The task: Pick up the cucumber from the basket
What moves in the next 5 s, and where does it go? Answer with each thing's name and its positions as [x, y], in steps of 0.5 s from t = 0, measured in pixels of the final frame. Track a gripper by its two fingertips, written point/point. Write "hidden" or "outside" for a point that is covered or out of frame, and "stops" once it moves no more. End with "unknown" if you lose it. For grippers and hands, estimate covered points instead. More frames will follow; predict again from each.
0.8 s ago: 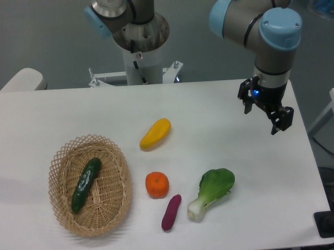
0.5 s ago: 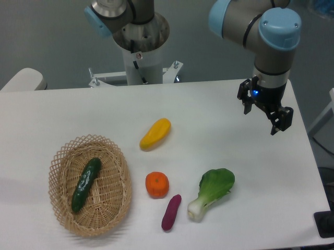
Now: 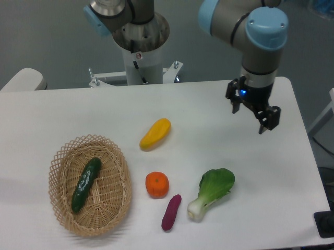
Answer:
green cucumber: [86, 185] [86, 185] [86, 185] [86, 185] [86, 185] [86, 185] [86, 185] [83, 185] [99, 189] [165, 177] [220, 162]
gripper: [262, 132]/[238, 113] [220, 135]/[191, 121] [170, 143]/[140, 135] [125, 159]/[95, 153] [103, 173]/[76, 164] [98, 179]/[72, 170] [93, 180]/[78, 175] [88, 180]/[81, 178] [104, 182]/[98, 179] [176, 173]/[169, 170] [229, 156]/[222, 152]

